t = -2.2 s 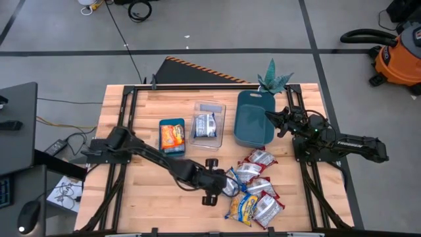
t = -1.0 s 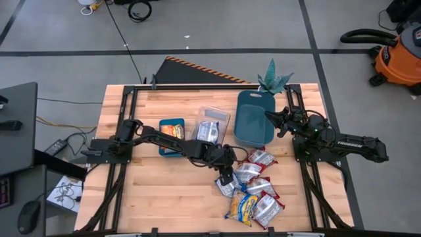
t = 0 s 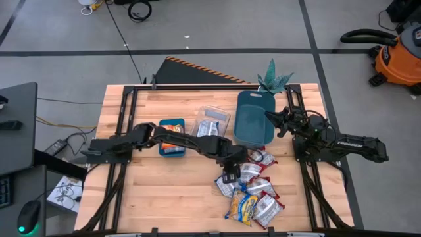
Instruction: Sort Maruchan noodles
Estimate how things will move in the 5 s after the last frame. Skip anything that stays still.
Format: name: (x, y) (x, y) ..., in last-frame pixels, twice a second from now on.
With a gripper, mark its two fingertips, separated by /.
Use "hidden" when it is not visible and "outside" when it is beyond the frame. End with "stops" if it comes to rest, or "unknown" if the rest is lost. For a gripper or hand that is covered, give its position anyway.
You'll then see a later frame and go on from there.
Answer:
blue and yellow noodle packet: (230, 185) (230, 185) (230, 185) (231, 176) (232, 160) (227, 140) (213, 124) (212, 129) stops
left gripper: (239, 178)/(222, 179) (238, 178)/(224, 180) (237, 179)/(225, 180) (235, 170)/(226, 172) (232, 155)/(228, 157) (227, 137)/(224, 139) (217, 122)/(212, 122) (217, 130)/(208, 130) (219, 142)/(206, 142) (224, 153)/(210, 155) (231, 160)/(222, 167)

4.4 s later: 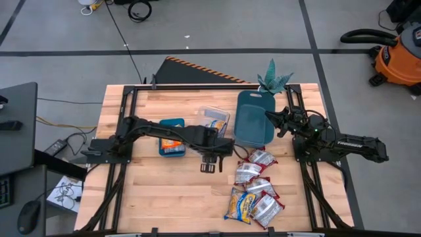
left gripper: (222, 151)/(208, 153) (229, 159)/(220, 165) (236, 166)/(232, 177) (242, 172)/(242, 186) (242, 171)/(241, 186) (242, 171)/(242, 182) (243, 166)/(243, 178) (241, 171)/(240, 186) (241, 170)/(239, 185) (241, 172)/(239, 180) (240, 172)/(240, 176)

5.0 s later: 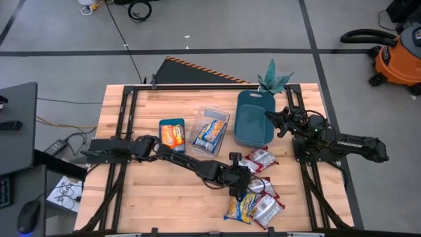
red and white noodle packet: (245, 169) (256, 145) (259, 132) (254, 135) stops
red and white noodle packet: (262, 159) (262, 159) (262, 159) (262, 159) (262, 159) (262, 159) (262, 159) (263, 159) (258, 153) (261, 136) (256, 126)
left gripper: (240, 172)/(240, 176) (249, 147)/(249, 150) (252, 129)/(253, 134) (248, 123)/(250, 136) (250, 153)/(251, 169) (253, 157)/(250, 172) (253, 154)/(252, 168) (253, 158)/(253, 162) (253, 153)/(253, 156) (254, 134)/(254, 137) (251, 121)/(252, 124)

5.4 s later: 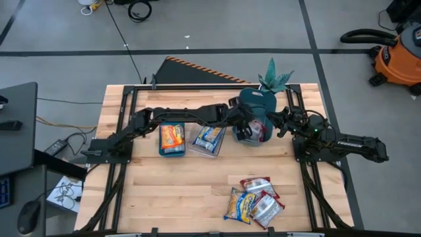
blue and yellow noodle packet: (240, 206) (240, 206) (240, 206) (240, 206) (240, 206) (240, 207) (239, 208) (239, 207) (236, 194) (227, 163) (219, 134)
red and white noodle packet: (254, 123) (253, 114) stops
left gripper: (250, 115)/(253, 125) (245, 118)/(249, 132) (237, 158)/(237, 173) (233, 187)/(230, 202) (240, 196)/(231, 205) (245, 198)/(233, 203) (244, 200)/(235, 204) (241, 199)/(237, 201) (237, 187)/(233, 189) (227, 157)/(224, 159) (219, 128)/(216, 130)

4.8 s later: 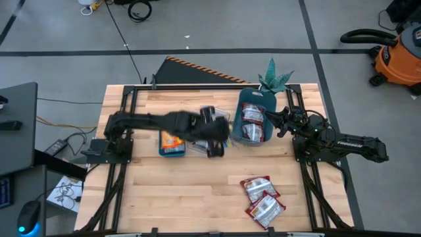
blue and yellow noodle packet: (220, 138) (217, 129) (214, 122) stops
left gripper: (220, 132)/(217, 134) (218, 123)/(214, 125) (218, 118)/(211, 121) (226, 132)/(217, 140) (238, 172)/(235, 186) (251, 186)/(245, 200) (251, 197)/(245, 211) (252, 203)/(247, 217) (255, 203)/(250, 217) (256, 204)/(252, 213) (258, 200)/(256, 204)

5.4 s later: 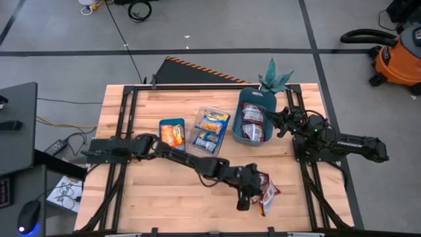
red and white noodle packet: (264, 197) (260, 159) (256, 121) (253, 121) (247, 125) stops
red and white noodle packet: (261, 188) (261, 188) (261, 188) (261, 188) (261, 188) (261, 188) (261, 188) (260, 186) (258, 175) (256, 164) (257, 129)
left gripper: (259, 190)/(258, 194) (256, 154)/(256, 158) (254, 118)/(254, 122) (250, 117)/(250, 122) (253, 130)/(252, 143) (252, 177)/(247, 190) (250, 184)/(245, 198) (250, 182)/(247, 193) (252, 171)/(251, 178) (255, 160)/(254, 164) (254, 123)/(255, 126)

